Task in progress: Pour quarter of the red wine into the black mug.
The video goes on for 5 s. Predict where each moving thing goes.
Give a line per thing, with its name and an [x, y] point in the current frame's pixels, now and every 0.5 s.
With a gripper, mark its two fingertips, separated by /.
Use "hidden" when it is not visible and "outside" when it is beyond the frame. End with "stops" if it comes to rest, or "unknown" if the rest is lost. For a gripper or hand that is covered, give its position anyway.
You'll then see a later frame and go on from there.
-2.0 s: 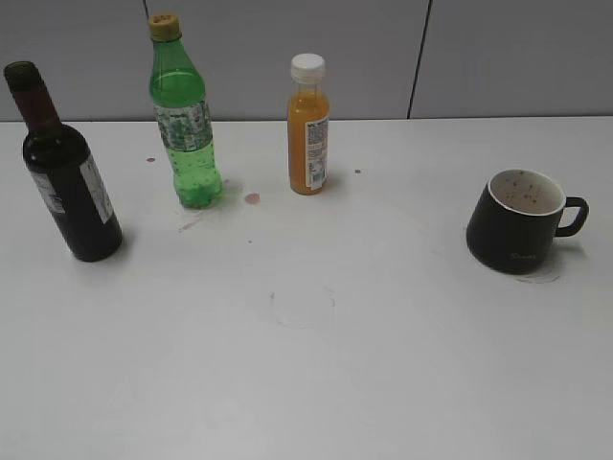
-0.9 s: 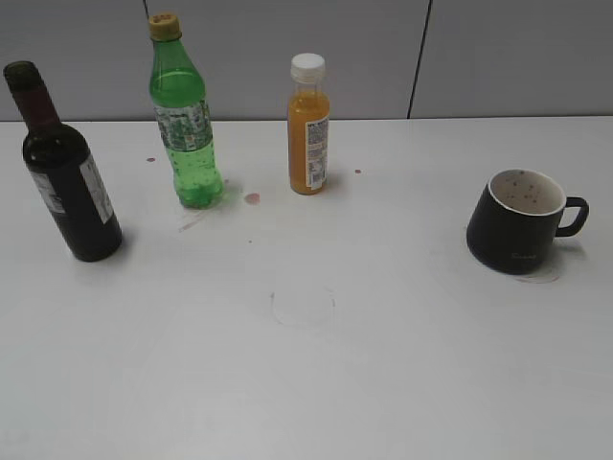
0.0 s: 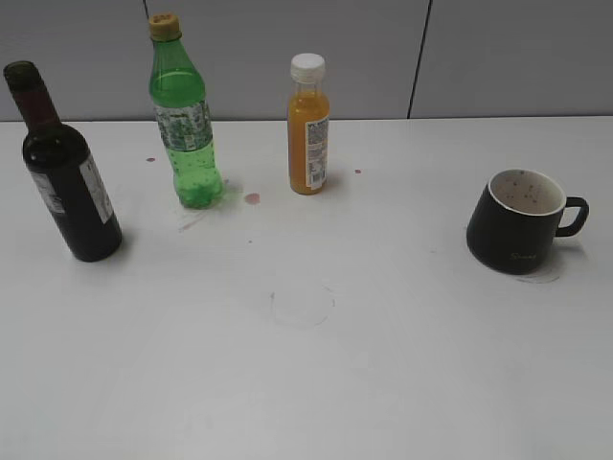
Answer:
robot's right gripper: outside outside outside [608, 127]/outside [591, 191]/outside [560, 224]/outside [558, 258]/outside [558, 270]/[611, 267] [589, 232]/outside [582, 222]/outside [577, 219]/outside

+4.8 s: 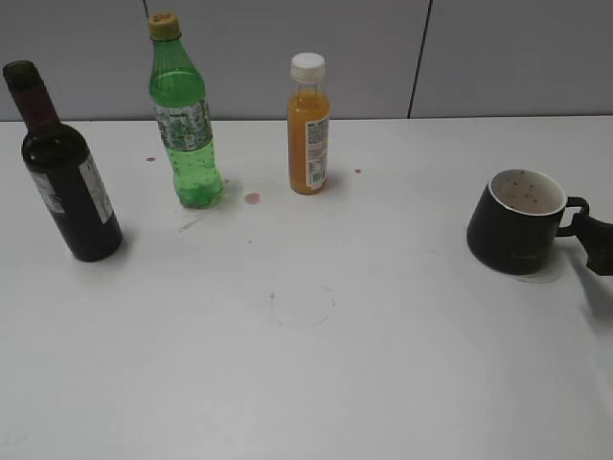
black mug: [520, 221] [520, 221] [520, 221] [517, 221] [515, 221] [522, 219] [526, 219] [498, 218] [436, 211] [350, 221] [288, 269]
robot's right gripper: [581, 219]/outside [575, 214]/outside [564, 214]/[609, 206] [547, 206]/[590, 197] [545, 200]/[582, 192] [555, 198]/[564, 196] [557, 198]/[563, 196] [532, 188]/[537, 186] [438, 171]/[442, 168] [342, 175]/[345, 171] [288, 223]/[291, 219]

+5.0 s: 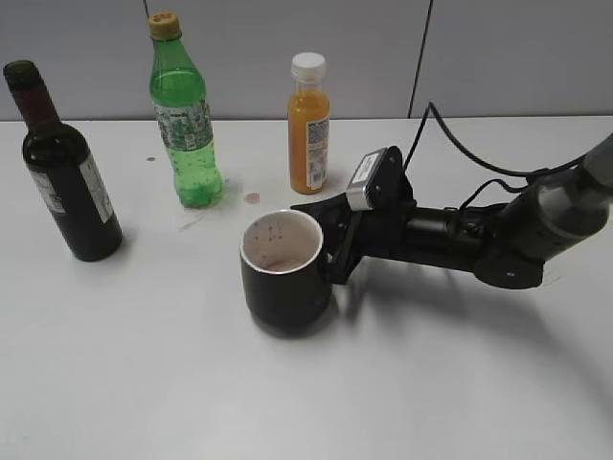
black mug: [287, 268] [297, 271] [299, 274] stops
robot's right gripper: [288, 221]/[291, 216] [300, 225]/[303, 222] [300, 231]/[316, 211] [322, 244]/[337, 226] [373, 235]/[390, 217] [477, 174]/[510, 168] [521, 157]/[577, 156] [510, 90]/[562, 92] [550, 51]/[605, 50] [588, 67]/outside outside

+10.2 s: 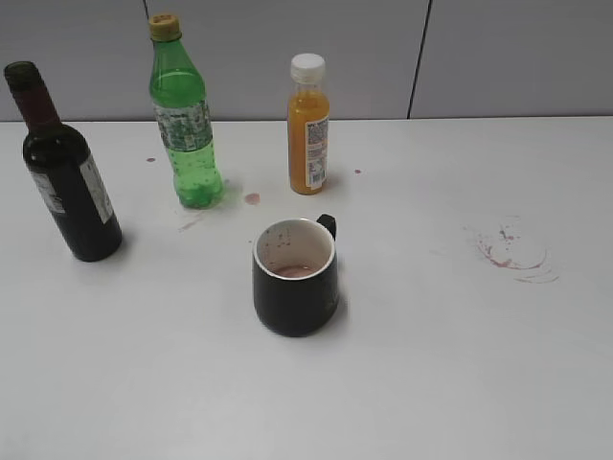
red wine bottle: [66, 173] [66, 173] [66, 173] [66, 173] [66, 173] [66, 173] [66, 173] [71, 169] [78, 164] stops
robot's left gripper: outside outside outside outside/[15, 158] outside/[31, 181] outside/[57, 200] [23, 197]/[89, 201] [43, 177]/[105, 179] [57, 167]/[116, 168] [68, 171]/[125, 173] [63, 168]/[118, 172]

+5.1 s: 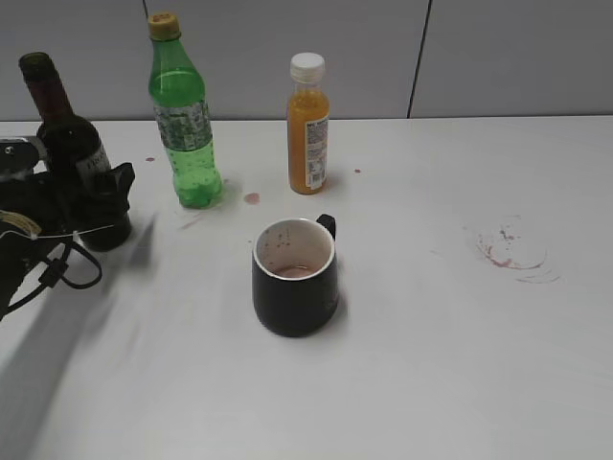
red wine bottle: [78, 164] [86, 155] [86, 158] [80, 167] [76, 178] [105, 180] [112, 199] [112, 192] [122, 179] [139, 190] [142, 180]
robot's left gripper: [66, 164]/[121, 168] [75, 143]/[122, 147] [80, 143]/[125, 149] [62, 163]/[109, 169] [51, 172]/[103, 182] [100, 156]/[153, 180] [104, 167]/[157, 198] [83, 165]/[136, 196] [104, 136]/[151, 175] [131, 152]/[163, 197] [139, 138]/[160, 187]

